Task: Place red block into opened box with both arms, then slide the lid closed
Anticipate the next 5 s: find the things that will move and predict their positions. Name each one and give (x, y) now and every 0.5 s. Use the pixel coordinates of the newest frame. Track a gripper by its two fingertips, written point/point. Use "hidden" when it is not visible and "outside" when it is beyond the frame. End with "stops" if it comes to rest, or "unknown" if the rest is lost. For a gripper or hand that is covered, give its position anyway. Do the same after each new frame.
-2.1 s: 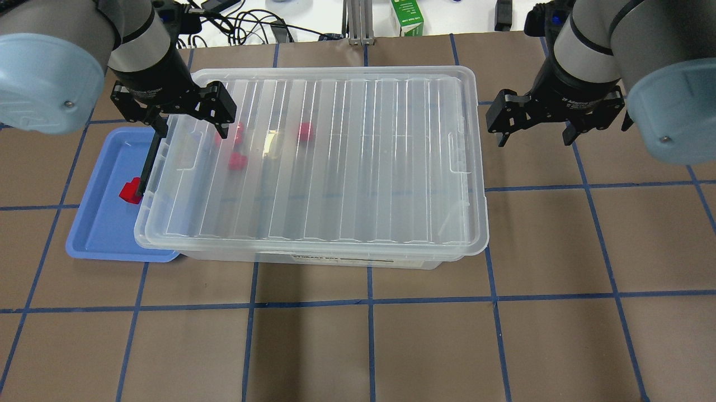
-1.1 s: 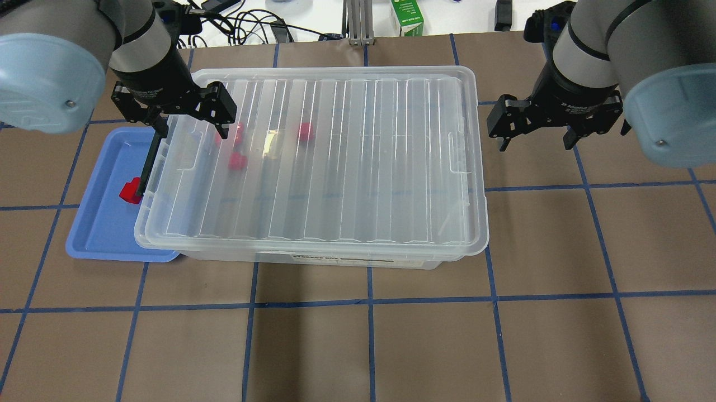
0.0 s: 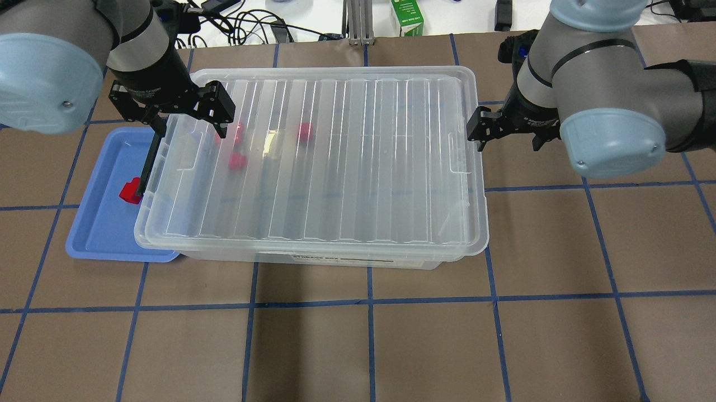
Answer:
clear plastic lid: (320, 157) (320, 157) (320, 157) (325, 157) (343, 157) (356, 157) (380, 157) (399, 157) (417, 157) (433, 157) (436, 157)
red block: (132, 191) (132, 191) (132, 191) (132, 191) (132, 191) (132, 191) (132, 191) (132, 191) (132, 191) (132, 191) (125, 176)
robot's left gripper: (167, 133)/(222, 133) (167, 133)/(222, 134) (156, 131)/(212, 132) (96, 133)/(149, 134) (56, 147)/(100, 152) (59, 156)/(96, 163) (87, 170)/(119, 179) (110, 185)/(140, 193) (119, 192)/(148, 200) (125, 193)/(146, 198) (127, 190)/(139, 193)
robot's right gripper: (484, 146)/(536, 145) (477, 149)/(526, 149) (471, 152)/(519, 152) (476, 152)/(524, 152) (493, 150)/(541, 150) (510, 150)/(558, 148) (527, 150)/(575, 146) (546, 152)/(594, 146) (563, 152)/(612, 146) (580, 152)/(629, 146) (582, 152)/(631, 146)

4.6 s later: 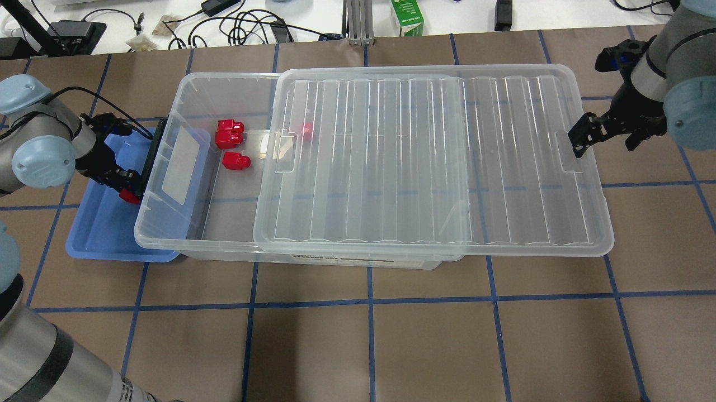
red block: (132, 191) (125, 174) (117, 157) (110, 140) (147, 137) (196, 153) (214, 170) (222, 184) (229, 195) (231, 199) (233, 201)
robot's left gripper: (126, 193)/(145, 197) (126, 189)/(138, 192) (107, 172)/(119, 175) (104, 143)/(119, 146) (158, 139)/(175, 141) (199, 155)/(215, 157) (212, 175)/(227, 177) (220, 189)/(235, 190) (224, 196)/(239, 197) (227, 201)/(241, 202) (229, 204)/(243, 205)
robot's right gripper: (581, 152)/(630, 146) (583, 151)/(632, 145) (593, 126)/(645, 120) (612, 101)/(671, 95) (610, 95)/(669, 91) (613, 99)/(673, 94) stops

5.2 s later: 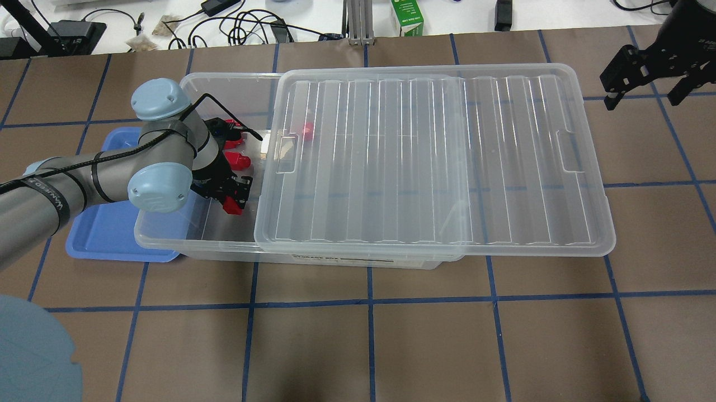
clear plastic lid: (436, 157) (436, 157) (436, 157) (436, 157) (436, 157) (436, 157) (436, 157) (424, 157) (396, 154) (374, 154) (362, 157)
robot's left gripper: (229, 205)/(243, 206) (216, 195)/(248, 197) (198, 173)/(240, 174) (173, 135)/(224, 135) (171, 124)/(226, 125) (162, 127)/(219, 128) stops
robot's right gripper: (613, 104)/(673, 100) (613, 105)/(673, 100) (612, 105)/(672, 101) (612, 107)/(671, 102) (608, 133)/(663, 131) (617, 152)/(673, 150) (608, 164)/(661, 162) (593, 160)/(646, 160) (561, 155)/(611, 154) (521, 151)/(569, 151) (511, 149)/(560, 150)

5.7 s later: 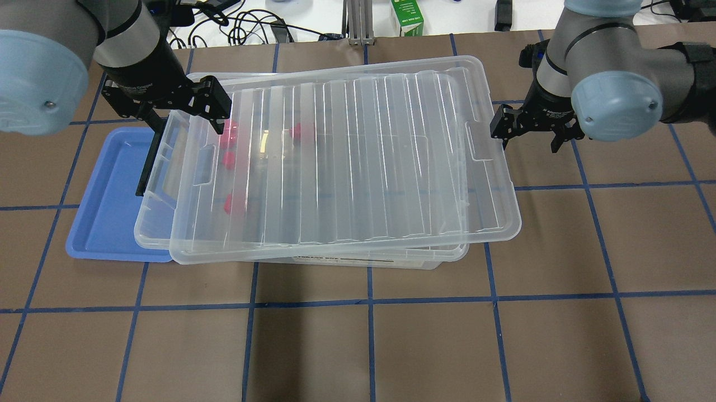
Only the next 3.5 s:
robot's right gripper: (506, 146)/(554, 148) (504, 142)/(552, 145) (501, 141)/(549, 145) (506, 128)/(555, 132) (513, 109)/(565, 113) (493, 102)/(548, 107) (454, 111)/(509, 118) (449, 117)/(504, 123)

